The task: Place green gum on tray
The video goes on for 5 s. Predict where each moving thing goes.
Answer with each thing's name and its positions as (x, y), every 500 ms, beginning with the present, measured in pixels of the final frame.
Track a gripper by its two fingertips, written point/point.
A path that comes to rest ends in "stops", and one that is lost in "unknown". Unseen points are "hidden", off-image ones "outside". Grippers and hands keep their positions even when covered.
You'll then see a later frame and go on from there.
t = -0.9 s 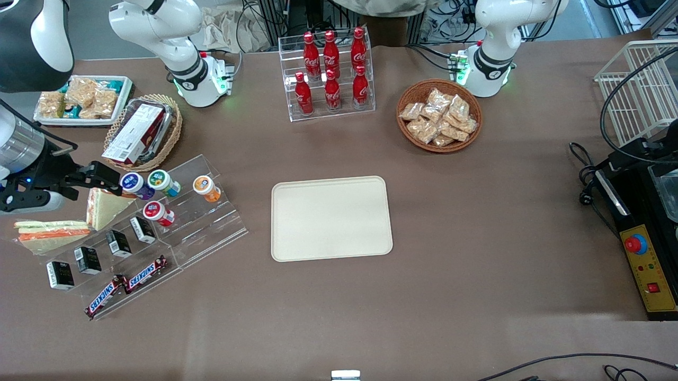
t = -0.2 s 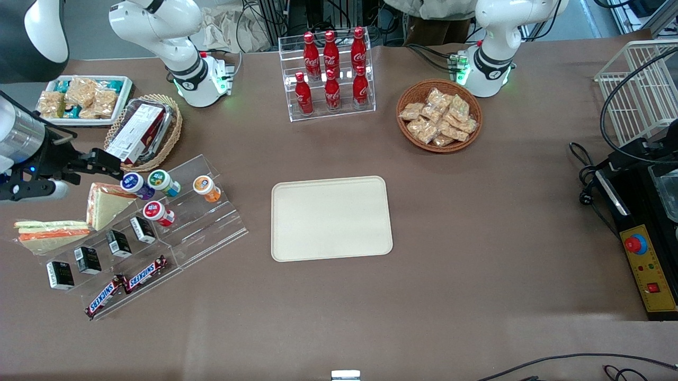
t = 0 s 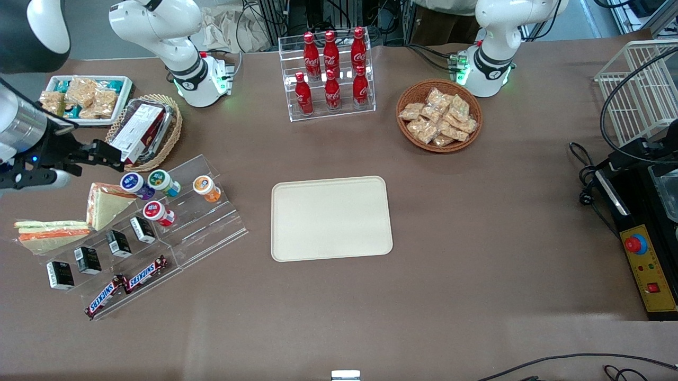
green gum bottle: (163, 182) (163, 182) (163, 182) (163, 182) (162, 181) (155, 176) (164, 169) (197, 159) (227, 154) (248, 169) (270, 184)
gripper: (84, 172)/(122, 168) (110, 160)/(145, 156) (135, 176)/(166, 173) (147, 178)/(177, 175) (152, 181)/(179, 178) (156, 181)/(174, 179) (120, 158)/(142, 155) (141, 140)/(165, 139) (221, 146)/(243, 150) (255, 176)/(273, 181) (275, 188)/(290, 193)

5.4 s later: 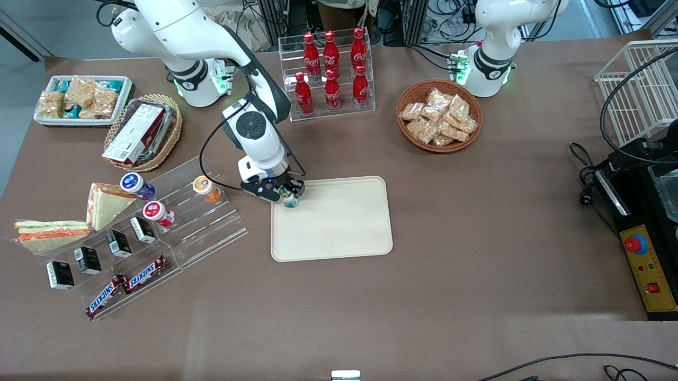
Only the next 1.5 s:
gripper: (283, 190)/(298, 196) (278, 190)/(302, 199) (262, 175)/(291, 181) (167, 151)/(206, 152)

